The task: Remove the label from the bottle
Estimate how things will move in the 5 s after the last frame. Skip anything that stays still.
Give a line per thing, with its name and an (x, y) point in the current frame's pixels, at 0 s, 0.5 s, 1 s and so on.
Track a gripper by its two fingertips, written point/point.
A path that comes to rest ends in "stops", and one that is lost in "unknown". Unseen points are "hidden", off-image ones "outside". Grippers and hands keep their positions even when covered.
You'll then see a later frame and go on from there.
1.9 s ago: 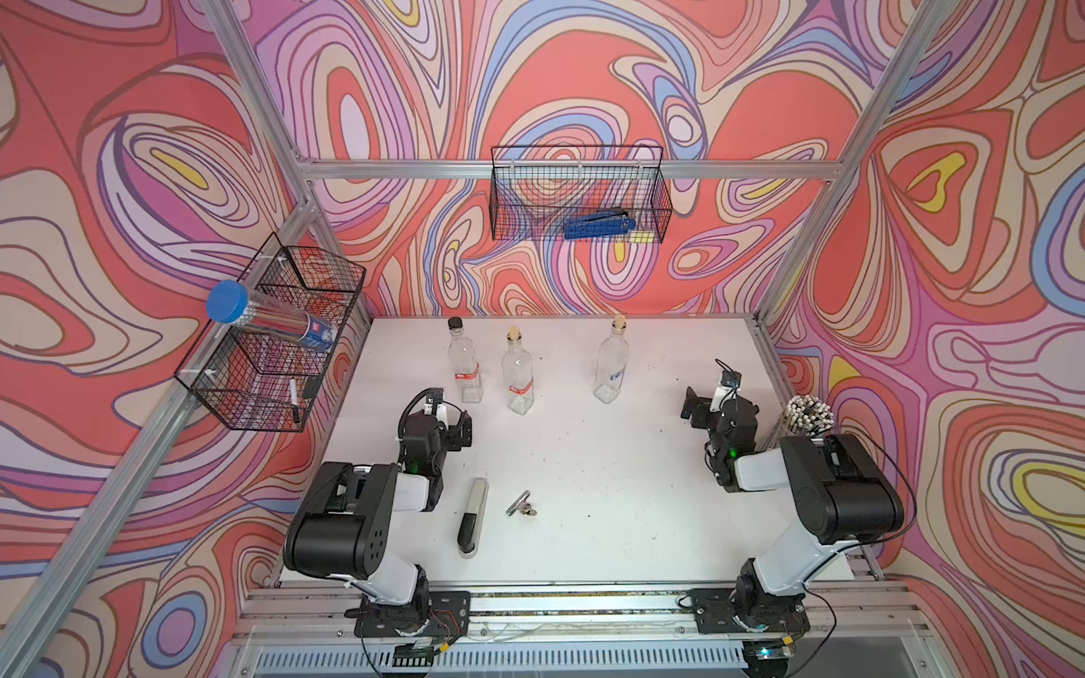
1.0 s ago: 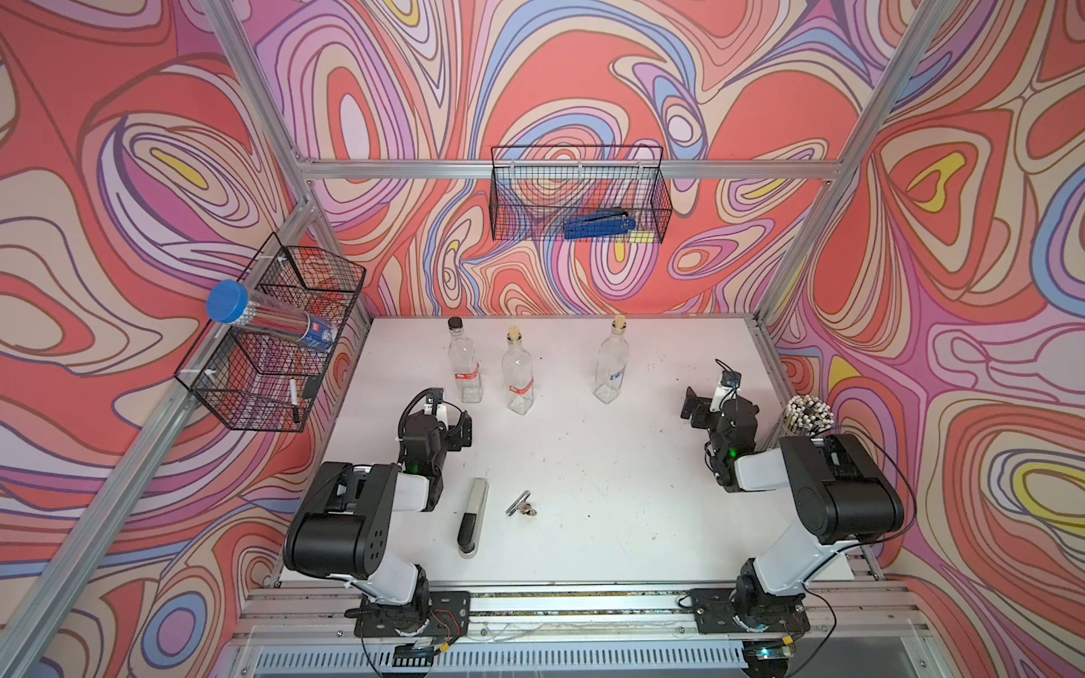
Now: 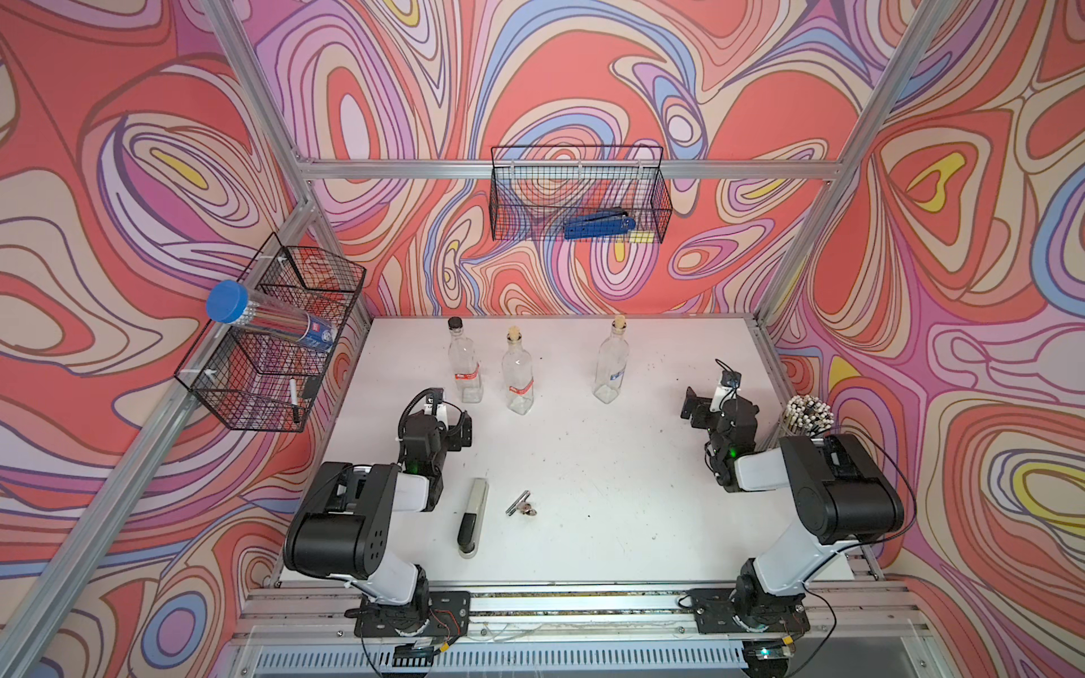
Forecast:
robot's left gripper: (426, 412)/(465, 413) (419, 408)/(461, 408) (407, 405)/(450, 401) (399, 394)/(443, 385) (394, 399)/(439, 387) (386, 372)/(433, 358) (426, 354)/(473, 347) (473, 375)/(517, 378) (492, 385)/(535, 393) (498, 392)/(541, 400) (498, 395)/(540, 403)
robot's right gripper: (689, 390)/(729, 395) (693, 379)/(734, 386) (700, 369)/(740, 384) (690, 377)/(729, 391) (691, 362)/(730, 375) (674, 339)/(713, 347) (625, 350)/(662, 347) (617, 316)/(656, 311) (604, 317)/(642, 311) (600, 320)/(636, 313) (598, 321)/(632, 314)

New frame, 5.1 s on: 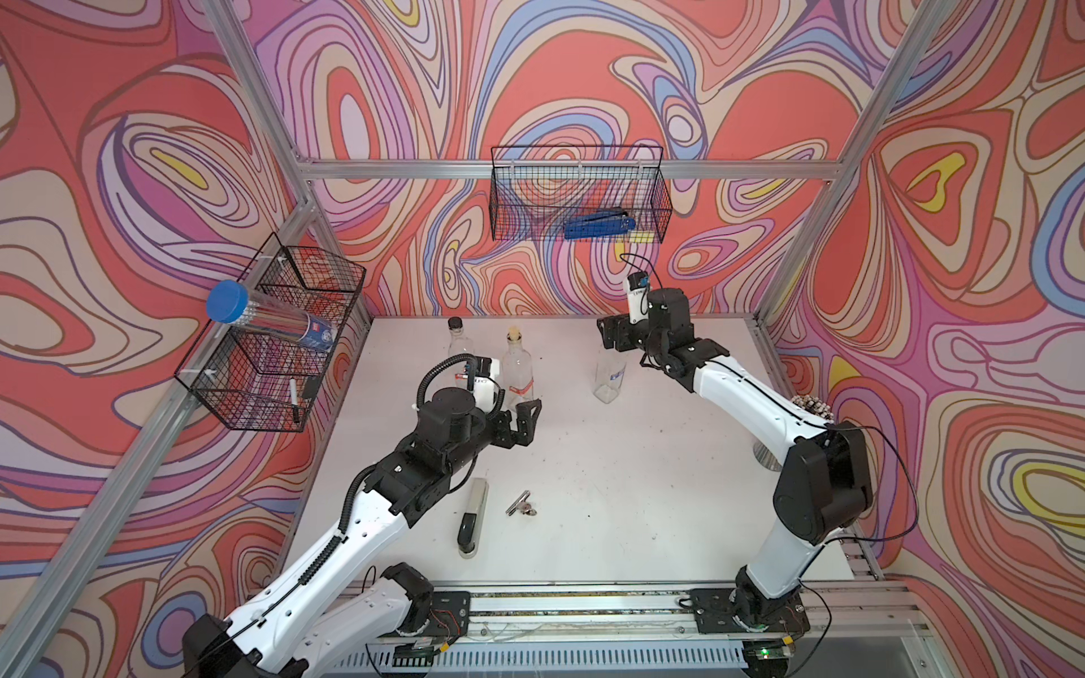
clear glass bottle with cork: (610, 363) (610, 363) (610, 364) (606, 368) (604, 372) (597, 382) (587, 405) (584, 423) stops
small blue and white label: (617, 373) (617, 373) (617, 373) (612, 376) (609, 379) (604, 390) (593, 414) (589, 432) stops
robot's right gripper: (598, 322)/(631, 315) (598, 326)/(632, 319) (600, 330)/(627, 324) (605, 329)/(617, 327) (600, 332)/(612, 328) (592, 341)/(604, 337) (579, 367)/(591, 361) (570, 389)/(582, 382) (571, 390)/(583, 383) (568, 389)/(589, 379) (560, 380)/(600, 361)

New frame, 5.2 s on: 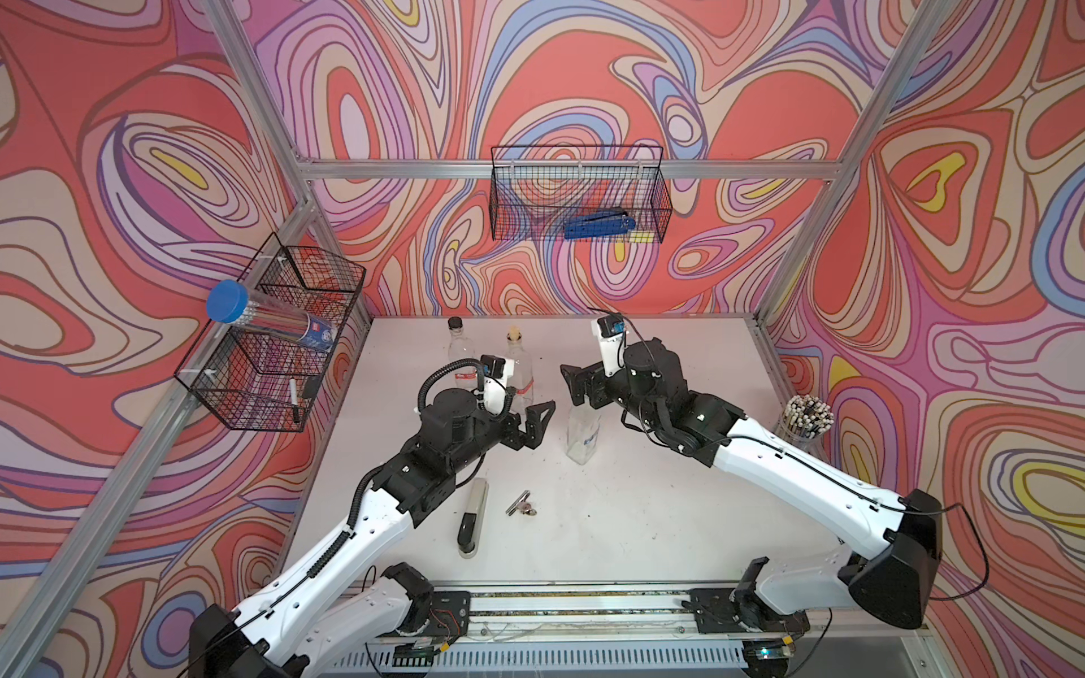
robot's left gripper: (517, 391)/(555, 405) (544, 391)/(581, 411) (558, 376)/(594, 398) (569, 370)/(604, 391) (577, 372)/(606, 390) (581, 373)/(600, 385) (579, 374)/(590, 378) (564, 380)/(576, 382) stops
robot's right gripper: (562, 368)/(605, 351) (585, 354)/(630, 342) (594, 366)/(639, 355) (597, 366)/(643, 356) (598, 370)/(644, 360) (598, 375)/(644, 364) (599, 389)/(643, 378) (603, 420)/(621, 414) (593, 449)/(606, 443) (578, 459)/(591, 451) (573, 449)/(587, 441)

